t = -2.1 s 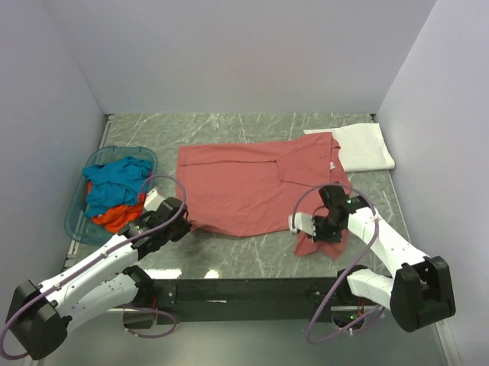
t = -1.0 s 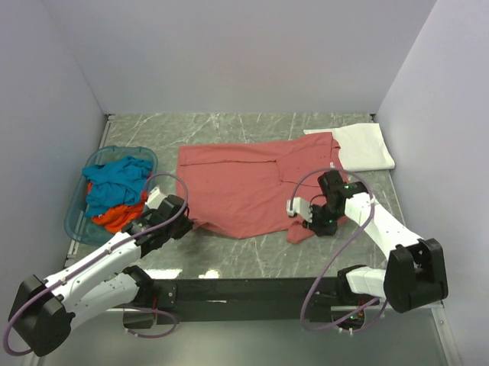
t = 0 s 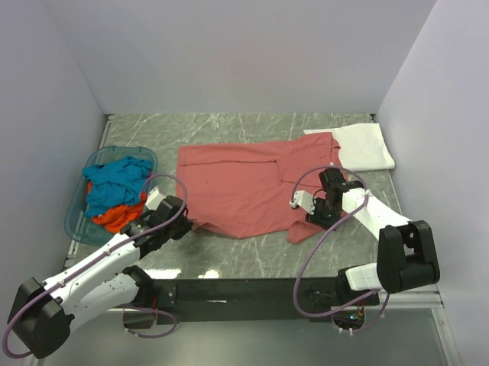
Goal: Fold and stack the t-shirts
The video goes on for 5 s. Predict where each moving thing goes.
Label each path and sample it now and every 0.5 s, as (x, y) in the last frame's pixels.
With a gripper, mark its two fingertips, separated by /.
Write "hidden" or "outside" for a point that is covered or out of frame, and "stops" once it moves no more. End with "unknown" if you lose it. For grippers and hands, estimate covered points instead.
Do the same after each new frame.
salmon red t-shirt: (264, 188) (264, 188) (264, 188) (264, 188) (264, 188) (264, 187) (265, 187) (265, 186) (265, 183) (266, 179) (266, 179)
robot's left gripper: (191, 223)/(191, 223) (191, 223)/(191, 223) (191, 223)/(191, 223) (191, 223)/(191, 223) (190, 221)/(190, 221) (189, 221)/(189, 221) (189, 220)/(189, 220) (188, 218)/(188, 218) (185, 217)/(185, 217) (182, 209)/(182, 209) (184, 206)/(184, 206)
robot's right gripper: (324, 228)/(326, 221) (326, 233)/(327, 223) (327, 230)/(327, 224) (328, 223)/(328, 223) (332, 225)/(332, 225) (342, 225)/(342, 225) (350, 212)/(350, 212) (353, 206)/(353, 206) (356, 192)/(356, 192) (357, 182)/(357, 182) (354, 177)/(354, 177)

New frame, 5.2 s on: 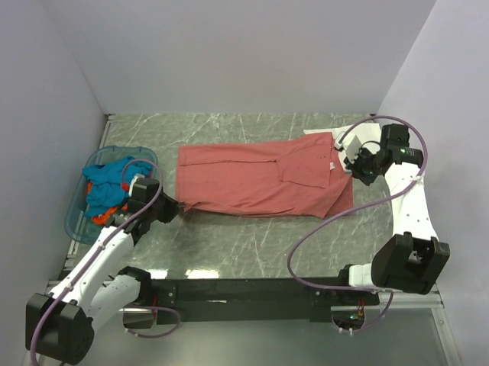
robot's left gripper: (183, 205)/(183, 205) (182, 203)/(182, 203) (183, 204)/(183, 204) (185, 200)/(185, 200) (186, 198)/(186, 198) (185, 198)/(185, 198) (185, 196)/(185, 196) (184, 193)/(184, 193) stops
robot's right gripper: (353, 176)/(353, 176) (359, 170)/(359, 170) (359, 162)/(359, 162) (361, 162)/(361, 162) (359, 164)/(359, 164) (358, 159)/(358, 159) (353, 160)/(353, 160) (351, 154)/(351, 154) (349, 152)/(349, 152) (347, 151)/(347, 151) (342, 148)/(342, 148)

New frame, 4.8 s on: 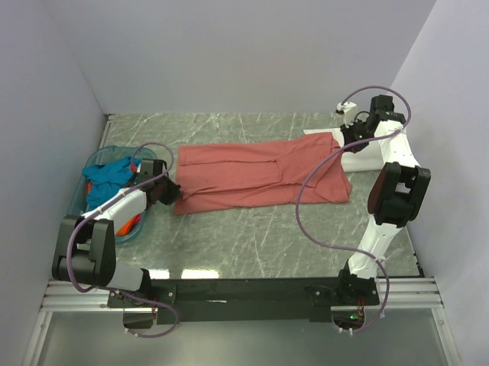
robot's left gripper: (182, 193)/(182, 193) (180, 195)/(182, 192) (168, 181)/(180, 169) (156, 180)/(170, 171) (157, 186)/(171, 177) (159, 187)/(173, 179) (157, 176)/(173, 169) (149, 167)/(171, 165) (140, 181)/(164, 178) stops
robot's right gripper: (344, 150)/(344, 150) (341, 145)/(341, 145) (336, 138)/(336, 138) (327, 137)/(327, 137) (324, 135)/(324, 135) (316, 131)/(316, 131) (310, 136)/(318, 130) (307, 169)/(312, 165) (305, 170)/(312, 168) (306, 172)/(307, 171) (298, 153)/(298, 153)

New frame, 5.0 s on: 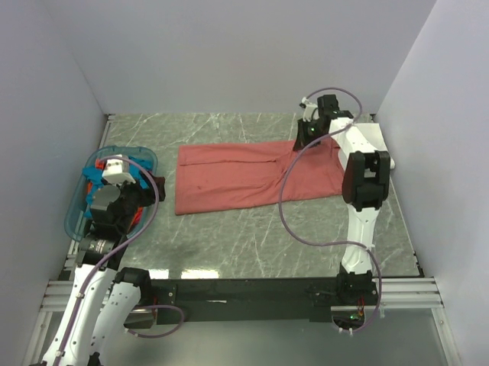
salmon red t-shirt: (261, 173) (261, 173) (261, 173) (261, 173) (261, 173) (261, 173) (261, 173) (259, 177) (255, 186) (249, 199) (245, 207)
robot's left gripper: (139, 181)/(163, 177) (140, 182)/(164, 177) (173, 212)/(187, 200) (177, 216)/(188, 202) (177, 212)/(189, 200) (144, 173)/(165, 163) (113, 186)/(139, 175) (105, 188)/(132, 176) (106, 188)/(133, 176) (107, 188)/(134, 177) (124, 181)/(151, 175)
robot's right gripper: (293, 150)/(293, 150) (282, 156)/(289, 156) (344, 173)/(353, 172) (344, 187)/(353, 188) (328, 190)/(336, 186) (242, 222)/(241, 204) (193, 220)/(192, 205) (193, 210)/(193, 210) (194, 223)/(194, 223) (193, 260)/(193, 260) (203, 281)/(193, 260)

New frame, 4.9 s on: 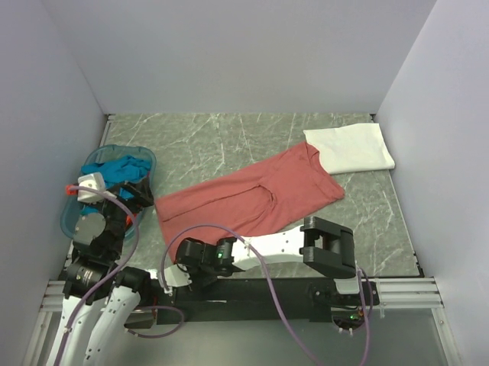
salmon red t-shirt: (245, 207) (245, 207) (245, 207) (245, 207) (245, 207) (245, 207) (235, 204) (224, 197) (214, 195) (211, 195) (210, 195)
robot's left gripper: (119, 183)/(146, 176) (181, 156)/(203, 157) (255, 148)/(267, 150) (266, 155)/(279, 158) (271, 160)/(281, 163) (276, 165)/(277, 166) (263, 157)/(263, 157) (230, 144)/(230, 144) (209, 141)/(209, 141) (183, 114)/(203, 109) (133, 155)/(160, 153)
robot's right gripper: (200, 278)/(194, 264) (253, 203)/(256, 176) (306, 177)/(324, 166) (307, 178)/(324, 169) (307, 178)/(324, 169) (308, 178)/(325, 169) (308, 178)/(325, 170) (308, 179)/(325, 171) (307, 182)/(324, 175) (270, 173)/(285, 172) (246, 169)/(259, 174)

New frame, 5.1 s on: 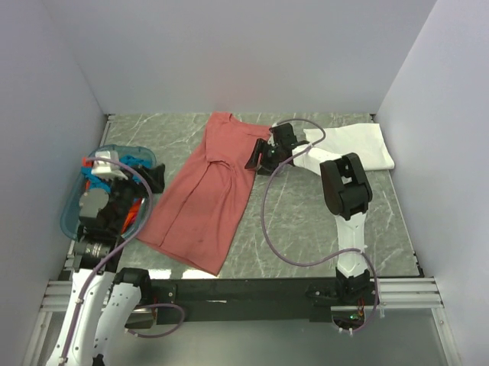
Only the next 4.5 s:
salmon red t-shirt: (210, 195) (211, 195) (231, 191) (241, 190) (241, 190) (241, 190) (241, 190) (243, 191) (249, 194) (254, 201)
robot's left gripper: (135, 165)/(162, 163) (132, 182)/(159, 180) (137, 182)/(164, 181) (171, 198)/(190, 192) (176, 197)/(197, 192) (166, 208)/(184, 196) (173, 218)/(189, 205) (181, 222)/(187, 218) (196, 233)/(196, 233) (206, 256)/(214, 252)
robot's right gripper: (246, 168)/(257, 173) (252, 169)/(252, 169) (277, 167)/(277, 167) (283, 168)/(294, 167) (260, 254)/(253, 233) (242, 270)/(235, 252) (241, 263)/(240, 261) (243, 263)/(243, 263) (262, 270)/(262, 270) (282, 278)/(282, 278)

